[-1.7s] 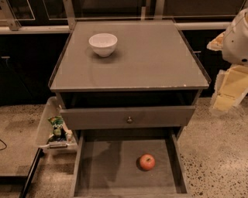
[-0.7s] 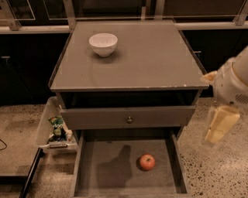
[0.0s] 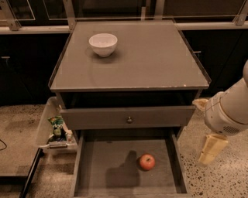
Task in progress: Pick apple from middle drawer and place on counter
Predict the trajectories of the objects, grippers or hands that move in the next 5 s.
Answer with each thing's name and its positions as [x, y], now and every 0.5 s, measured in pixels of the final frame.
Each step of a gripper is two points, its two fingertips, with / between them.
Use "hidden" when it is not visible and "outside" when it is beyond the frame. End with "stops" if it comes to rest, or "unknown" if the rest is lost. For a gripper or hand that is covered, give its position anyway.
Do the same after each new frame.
robot gripper with yellow fingers: [193, 102]/[201, 164] [185, 116]/[190, 169] [180, 122]/[183, 172] [178, 124]/[178, 173] [176, 127]/[174, 174] [166, 135]/[165, 179] [162, 139]/[159, 181] [158, 142]/[155, 182] [152, 146]/[148, 184] [150, 146]/[146, 184] [148, 149]/[145, 178]

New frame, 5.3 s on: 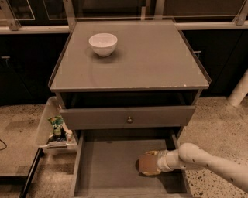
red apple: hidden hidden [147, 162] [148, 160] [153, 154] [157, 150] [159, 149] [168, 127] [181, 94] [178, 90] [170, 80]
robot gripper with yellow fingers: [145, 154]/[143, 172] [145, 153]/[143, 172] [146, 153]/[143, 172] [147, 150]/[144, 170] [150, 144]/[149, 165] [153, 139]/[153, 162] [155, 137]/[155, 160] [163, 114]/[163, 140] [176, 79]/[175, 109] [173, 76]/[173, 105] [164, 66]/[167, 94]

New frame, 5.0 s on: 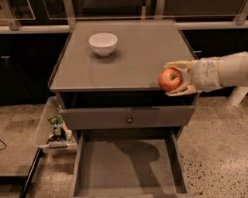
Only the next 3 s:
red apple: [170, 80] [162, 66] [155, 57] [152, 55] [152, 56] stops
robot gripper with yellow fingers: [164, 66]/[167, 94] [155, 53]/[161, 80] [149, 45]/[154, 70] [145, 44]/[151, 67] [145, 46]/[151, 68] [144, 48]/[151, 70] [144, 49]/[151, 70]

